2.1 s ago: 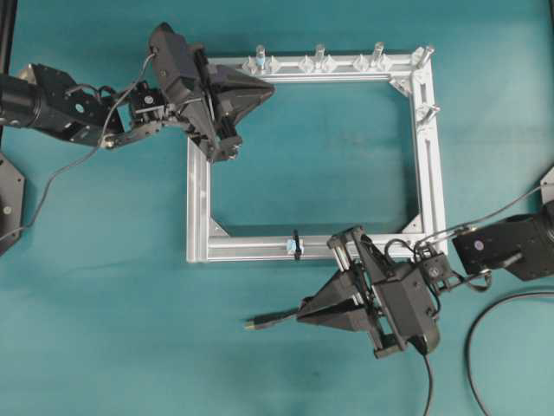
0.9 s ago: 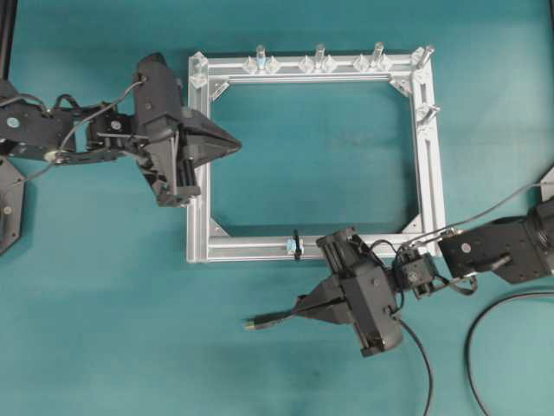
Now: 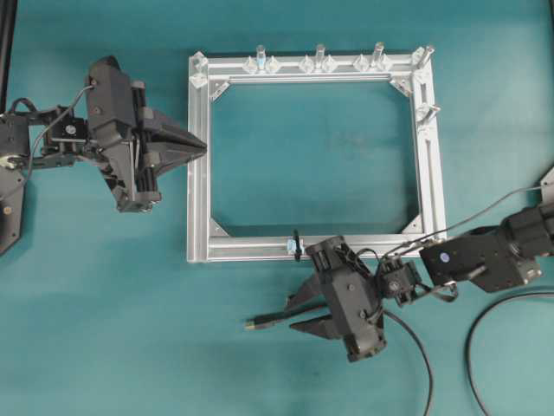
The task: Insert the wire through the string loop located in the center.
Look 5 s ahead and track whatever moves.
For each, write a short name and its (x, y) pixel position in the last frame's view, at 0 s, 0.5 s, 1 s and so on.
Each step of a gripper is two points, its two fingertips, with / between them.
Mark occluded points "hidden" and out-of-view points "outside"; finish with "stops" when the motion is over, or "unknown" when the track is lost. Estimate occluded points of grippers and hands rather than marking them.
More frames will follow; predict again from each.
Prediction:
black cable with USB plug: (400, 322) (400, 322) (400, 322) (400, 322) (401, 322) (404, 324) (410, 327) (417, 330) (427, 323) (440, 311) (454, 300)
robot's left gripper: (203, 142)/(205, 157) (196, 146)/(199, 161) (194, 149)/(197, 164) (196, 148)/(198, 163) (196, 148)/(199, 163) (196, 148)/(199, 163) (196, 149)/(199, 164) (197, 154)/(199, 170) stops
robot's right gripper: (293, 336)/(285, 311) (292, 336)/(285, 312) (290, 334)/(283, 311) (296, 323)/(294, 315) (297, 323)/(295, 317) (302, 332)/(300, 325) (309, 334)/(306, 327) (309, 334)/(307, 327) (329, 326)/(327, 318) (357, 314)/(355, 307) (357, 279)/(356, 272)

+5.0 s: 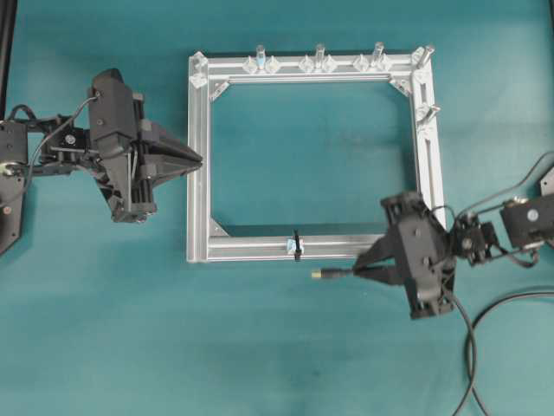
black cable with USB plug: (454, 300) (458, 289) (457, 288) (457, 288) (445, 285) (418, 280) (407, 278) stops
robot's left gripper: (198, 156)/(200, 171) (198, 156)/(200, 171) (199, 160)/(201, 175) (199, 160)/(200, 176) (199, 161)/(201, 176) (199, 163)/(201, 179) (199, 163)/(201, 179) (199, 164)/(201, 180) (201, 156)/(204, 206) (206, 173)/(205, 228) (245, 196)/(240, 252)
robot's right gripper: (357, 280)/(356, 273) (361, 251)/(360, 244) (361, 249)/(360, 242) (361, 250)/(360, 242) (347, 252)/(346, 246) (318, 257)/(318, 250) (307, 259)/(307, 252) stops

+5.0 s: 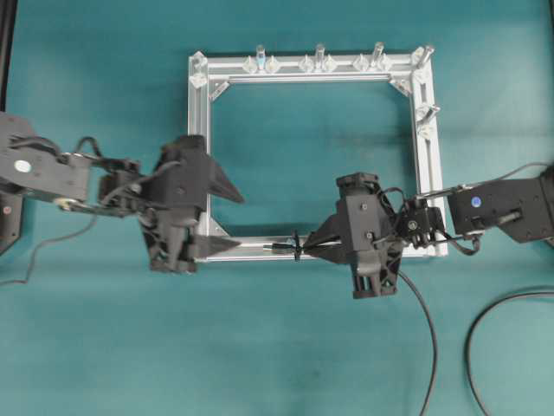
black cable with USB plug: (407, 278) (407, 278) (407, 278) (407, 278) (407, 278) (407, 278) (407, 278) (406, 278) (404, 279) (403, 281) (383, 282)
robot's left gripper: (244, 196)/(240, 252) (285, 216)/(280, 272) (288, 224)/(281, 280) (282, 226)/(276, 280) (285, 221)/(280, 275) (283, 232)/(280, 267) (282, 242)/(281, 257) (282, 242)/(280, 257) (283, 241)/(281, 256) (283, 241)/(281, 256) (275, 240)/(273, 255)
robot's right gripper: (306, 258)/(306, 251) (306, 258)/(305, 251) (306, 257)/(305, 251) (306, 257)/(305, 250) (306, 258)/(305, 251) (306, 257)/(305, 250) (306, 257)/(305, 250) (306, 257)/(305, 250) (308, 258)/(307, 251) (312, 273)/(308, 236) (327, 268)/(322, 230)

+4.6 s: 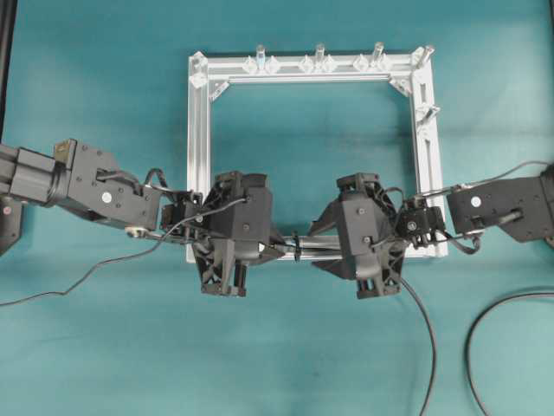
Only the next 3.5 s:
black cable with USB plug: (403, 281) (379, 282) (358, 282) (341, 282) (336, 280) (330, 278) stops
robot's left gripper: (283, 241)/(281, 256) (269, 241)/(268, 254) (229, 242)/(228, 255) (195, 238)/(194, 251) (169, 234)/(168, 247) (166, 234)/(166, 247) (165, 237)/(164, 250) (161, 248)/(160, 261)
robot's right gripper: (312, 273)/(308, 235) (329, 268)/(325, 230) (332, 267)/(328, 229) stops

